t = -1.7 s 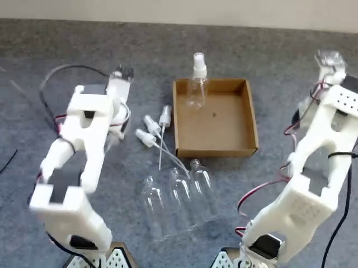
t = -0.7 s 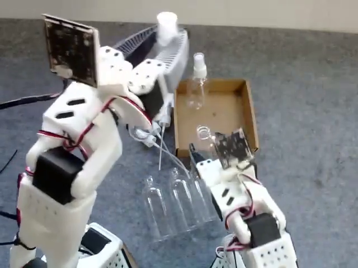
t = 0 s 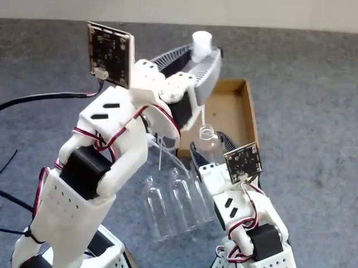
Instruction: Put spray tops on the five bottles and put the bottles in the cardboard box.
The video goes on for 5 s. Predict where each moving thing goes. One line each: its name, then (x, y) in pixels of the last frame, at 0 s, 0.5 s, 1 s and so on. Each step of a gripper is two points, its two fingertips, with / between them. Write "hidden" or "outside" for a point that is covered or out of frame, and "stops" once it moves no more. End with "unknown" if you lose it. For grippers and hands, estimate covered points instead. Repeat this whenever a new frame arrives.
white spray top: (202, 75) (206, 97) (209, 119) (210, 122) (212, 125) (212, 126) (212, 127) (213, 127) (207, 101) (165, 87) (165, 101)
clear plastic bottle: (210, 150) (211, 149) (211, 148) (211, 147) (211, 146) (212, 146) (213, 146) (214, 146) (208, 121) (168, 105) (167, 120)
left gripper: (193, 45)/(219, 49) (197, 72)/(220, 76) (201, 99)/(222, 103) (193, 86)/(218, 95) (185, 72)/(215, 86) (183, 78)/(211, 90) (181, 88)/(206, 97) (180, 97)/(201, 105) (158, 125)/(168, 127) (161, 148)/(167, 151) (155, 147)/(160, 149)
right gripper: (192, 142)/(219, 132) (194, 142)/(220, 130) (195, 141)/(220, 128) (195, 137)/(221, 126) (195, 133)/(222, 124) (195, 132)/(222, 124) (196, 132)/(223, 124) (196, 132)/(223, 124) (190, 112)/(220, 105) (152, 105)/(179, 94) (148, 113)/(175, 104)

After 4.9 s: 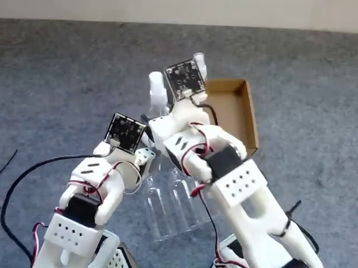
white spray top: (160, 104) (187, 90) (213, 76) (230, 69) (230, 72) hidden hidden hidden hidden (235, 77) (235, 77)
clear plastic bottle: (162, 123) (187, 109) (212, 95) (227, 87) (227, 89) hidden hidden hidden hidden (231, 94) (231, 94)
left gripper: (156, 148)/(161, 151) (153, 141)/(158, 144) (149, 135)/(155, 137) (147, 131)/(153, 133) (147, 130)/(153, 132) (147, 130)/(153, 132) (147, 130)/(153, 132) (147, 130)/(153, 132) (142, 128)/(148, 130) (130, 123)/(136, 124) (130, 123)/(136, 124)
right gripper: (143, 116)/(169, 107) (171, 100)/(196, 94) (200, 84)/(223, 80) (217, 75)/(239, 73) (217, 75)/(239, 74) (219, 81)/(243, 80) (220, 83)/(247, 82) (222, 83)/(251, 82) (213, 115)/(241, 111) (189, 193)/(213, 182) (189, 198)/(211, 189)

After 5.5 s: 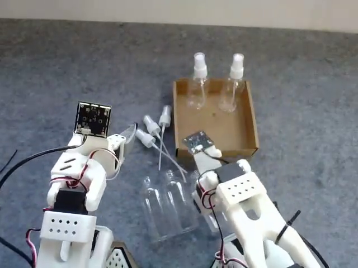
clear plastic bottle: (206, 202) (222, 179) (285, 160) (290, 150) (291, 149) (291, 149) (292, 150) (294, 150) (295, 151) (295, 153) (297, 154)
white spray top: (158, 149) (159, 149) (159, 149) (159, 149) (159, 149) (159, 149) (123, 152) (101, 148) (98, 150) (96, 152) (94, 148)
left gripper: (130, 123)/(136, 124) (130, 123)/(136, 124) (123, 120)/(133, 121) (110, 117)/(130, 118) (122, 130)/(144, 125) (130, 137)/(150, 131) (115, 133)/(128, 131) (102, 130)/(116, 133) (98, 134)/(112, 138) (95, 139)/(109, 143) (94, 137)/(108, 141)
right gripper: (196, 205)/(215, 197) (214, 183)/(234, 176) (276, 161)/(297, 166) (281, 148)/(301, 154) (281, 146)/(302, 153) (281, 146)/(302, 153) (282, 147)/(303, 154) (285, 147)/(305, 154) (286, 150)/(306, 156) (287, 153)/(307, 159) (291, 148)/(311, 155)

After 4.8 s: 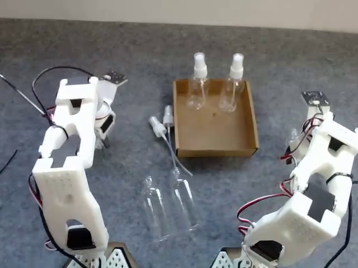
clear plastic bottle: (295, 154) (297, 152) (290, 145) hidden hidden hidden hidden (206, 136) (199, 146) (201, 145) (202, 144)
white spray top: (94, 154) (96, 145) (106, 154) (107, 151) (106, 138) (105, 125) (112, 106) (154, 75) (182, 67) (191, 81) (196, 104)
left gripper: (93, 142)/(107, 146) (98, 134)/(111, 138) (108, 141)/(120, 145) (108, 137)/(120, 141) (107, 119)/(121, 122) (106, 101)/(121, 103) (110, 77)/(128, 79) (146, 43)/(171, 47) (174, 32)/(201, 36) (183, 47)/(209, 51) (188, 73)/(211, 79)
right gripper: (287, 154)/(307, 160) (291, 141)/(312, 148) (278, 137)/(301, 143) (274, 138)/(296, 144) (268, 124)/(291, 128) (261, 109)/(285, 112) (237, 104)/(263, 103) (188, 131)/(214, 121) (181, 138)/(205, 128) (182, 137)/(207, 125) (184, 135)/(210, 121)

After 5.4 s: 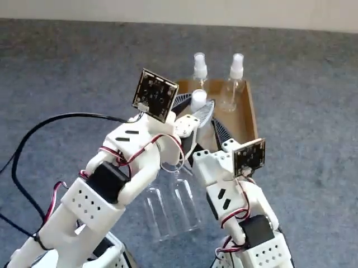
clear plastic bottle: (204, 142) (204, 142) (204, 142) (204, 142) (204, 142) (204, 140) (203, 133) (203, 126) (198, 124) (189, 125) (185, 126)
white spray top: (200, 122) (200, 118) (201, 120) (202, 124) (203, 124) (204, 122) (203, 115) (202, 107) (197, 106) (188, 109) (193, 109)
left gripper: (192, 94)/(213, 101) (192, 91)/(214, 98) (194, 89)/(219, 97) (197, 86)/(218, 93) (198, 82)/(211, 86) (194, 82)/(201, 83) (169, 97)/(177, 98) (144, 112)/(152, 113) (140, 125)/(148, 127) (151, 136)/(157, 139) (155, 143)/(161, 146)
right gripper: (186, 134)/(213, 118) (186, 134)/(213, 117) (186, 133)/(213, 117) (186, 133)/(212, 117) (186, 132)/(212, 116) (186, 130)/(212, 114) (185, 120)/(212, 109) (184, 111)/(213, 103) (179, 109)/(208, 102) (172, 112)/(199, 103) (178, 108)/(204, 101)

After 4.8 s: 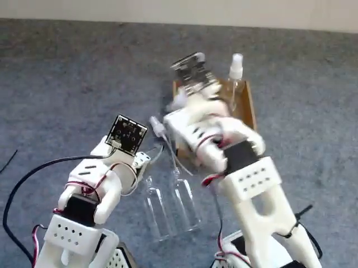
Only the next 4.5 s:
clear plastic bottle: (185, 126) hidden hidden hidden hidden hidden hidden (196, 118) stops
white spray top: (183, 111) (209, 106) (207, 105) (198, 107) (199, 108) hidden hidden (199, 104) stops
left gripper: (157, 143)/(163, 146) (152, 142)/(159, 145) (152, 142)/(158, 145) (152, 142)/(158, 145) (152, 142)/(158, 145) (152, 142)/(158, 145) (152, 142)/(158, 145) (129, 132)/(139, 135) (90, 119)/(106, 120) (82, 119)/(101, 121)
right gripper: (167, 113)/(194, 104) (193, 101)/(219, 95) (192, 99)/(217, 93) (183, 102)/(209, 95) (182, 106)/(210, 99) (181, 108)/(213, 100) (184, 109)/(216, 102) (178, 139)/(207, 129) (167, 190)/(192, 176) (169, 202)/(193, 188)

